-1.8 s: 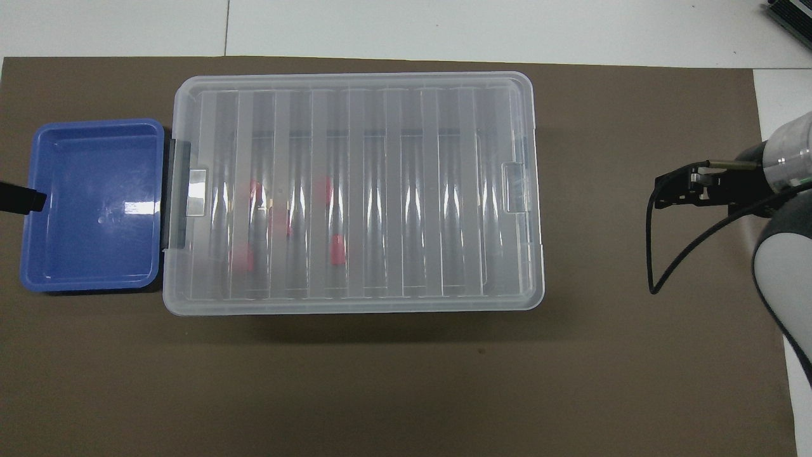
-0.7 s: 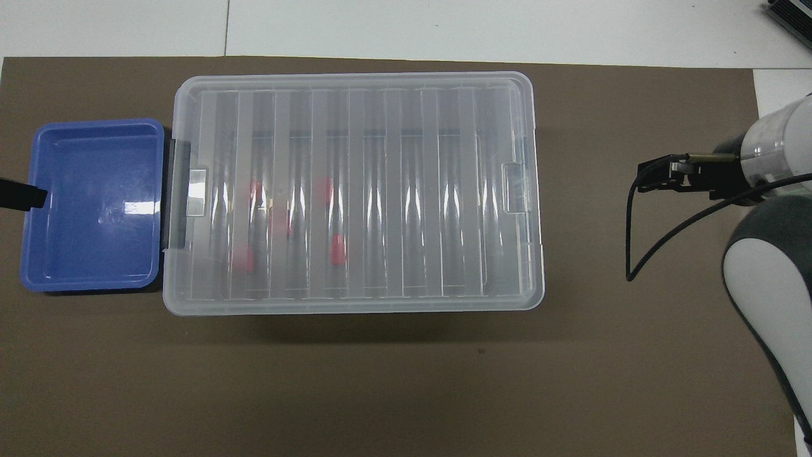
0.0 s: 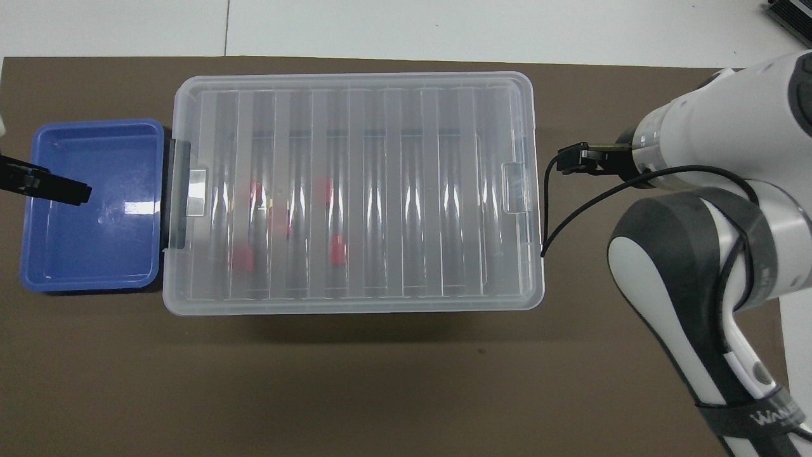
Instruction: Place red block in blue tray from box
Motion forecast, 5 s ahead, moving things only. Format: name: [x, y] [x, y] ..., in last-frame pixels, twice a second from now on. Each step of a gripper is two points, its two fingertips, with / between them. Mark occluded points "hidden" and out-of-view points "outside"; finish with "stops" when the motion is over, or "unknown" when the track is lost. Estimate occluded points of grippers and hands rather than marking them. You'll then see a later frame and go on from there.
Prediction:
clear plastic box lid: [354, 193] [354, 193] [354, 193] [363, 193] [392, 192] [425, 192] [457, 192] [475, 192] [490, 192] stops
robot's left gripper: [80, 192]/[13, 173] [91, 194]/[25, 174] [95, 194]/[29, 172] [83, 193]/[15, 172] [82, 193]/[14, 172] [147, 183]/[77, 186] [220, 190]/[158, 199] [258, 176]/[205, 190] [281, 195]/[232, 208] [288, 197]/[243, 213] [296, 207]/[254, 222]
robot's right gripper: [627, 173]/[568, 168] [585, 179]/[528, 175] [574, 182]/[520, 182] [582, 190]/[529, 190] [614, 182]/[561, 188] [643, 179]/[591, 191] [674, 176]/[623, 194] [696, 175]/[647, 196] [704, 175]/[655, 197] [713, 171]/[661, 190] [707, 167]/[642, 170]

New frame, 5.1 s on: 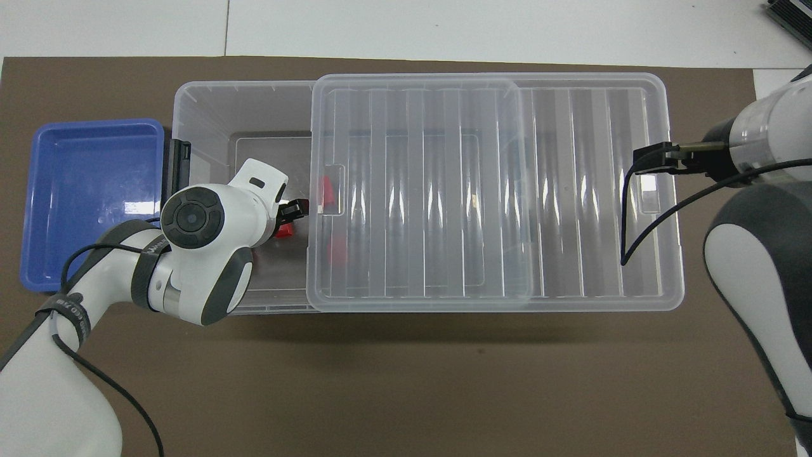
clear plastic box lid: [492, 192] [492, 192] [492, 192] [492, 192] [492, 192] [492, 192] [492, 192] [492, 192] [488, 192] [464, 192] [414, 193]
red block: [282, 223] [284, 225] [277, 220] [253, 211] [169, 203] [80, 197] [55, 197] [71, 199] [91, 202] [101, 207] [107, 206]
robot's left gripper: [298, 210]/[256, 224] [294, 213]/[264, 224] [288, 216]/[272, 221] [273, 206]/[256, 212] [189, 193]/[167, 196] [66, 194]/[43, 193] [68, 197]/[47, 196] [74, 195]/[55, 194] [100, 201]/[82, 201] [105, 204]/[88, 203] [113, 203]/[87, 202]
robot's right gripper: [706, 169]/[640, 167] [703, 188]/[638, 181] [707, 195]/[642, 187] [709, 203]/[643, 196] [711, 194]/[647, 186] [743, 185]/[684, 174] [756, 175]/[705, 167] [711, 186]/[695, 184] [682, 176]/[681, 176] [643, 171]/[642, 171] [595, 179]/[595, 179]

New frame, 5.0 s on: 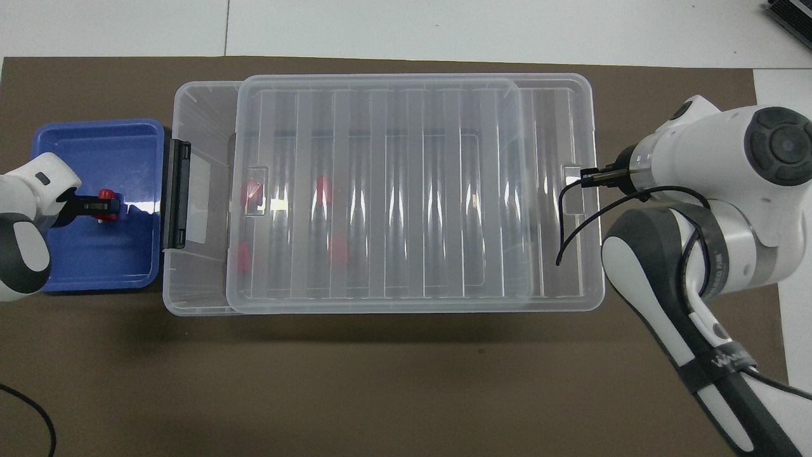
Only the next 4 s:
clear plastic box lid: [415, 193] [373, 194] [355, 194] stops
robot's left gripper: [113, 203]/[88, 202] [109, 198]/[70, 196] [93, 173]/[46, 175] [103, 185]/[35, 182] [150, 204]/[82, 194] [150, 209]/[82, 198] [140, 210]/[72, 200] stops
robot's right gripper: [597, 179]/[596, 179] [557, 187]/[556, 187] [541, 192]/[541, 192] [540, 192]/[540, 192] [587, 200]/[584, 200] [658, 209]/[613, 208] [720, 203]/[652, 196] [720, 214]/[653, 207] [721, 214]/[654, 207]

